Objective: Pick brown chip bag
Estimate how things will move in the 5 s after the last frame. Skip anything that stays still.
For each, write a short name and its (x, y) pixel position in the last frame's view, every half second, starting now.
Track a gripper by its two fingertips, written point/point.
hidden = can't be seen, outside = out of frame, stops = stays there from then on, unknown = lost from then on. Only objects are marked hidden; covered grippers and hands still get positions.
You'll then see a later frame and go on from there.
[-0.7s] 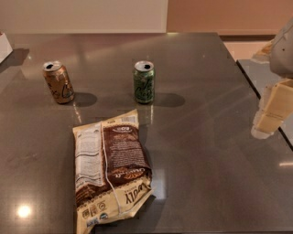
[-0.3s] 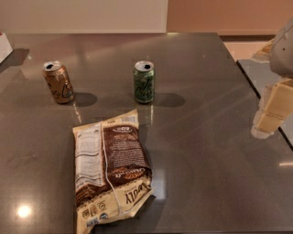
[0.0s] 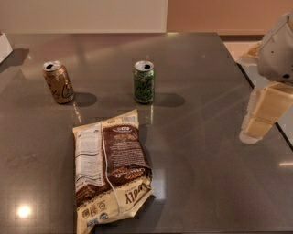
brown chip bag: (111, 170) (111, 170) (111, 170) (111, 170) (111, 170) (111, 170) (111, 170) (111, 168) (109, 160) (111, 150) (121, 137)
robot gripper: (237, 61)/(246, 141) (197, 75)/(209, 161) (171, 91)/(182, 182) (152, 109)/(161, 202) (133, 127)/(139, 222) (128, 136)/(133, 228) (122, 145)/(126, 232) (114, 160)/(114, 226) (112, 170)/(112, 201) (117, 162)/(119, 174) (130, 131)/(134, 142)

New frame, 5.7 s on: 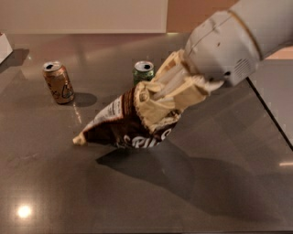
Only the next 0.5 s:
brown chip bag: (134, 119) (142, 83)
robot gripper: (148, 90)/(153, 98) (163, 46)/(169, 56)

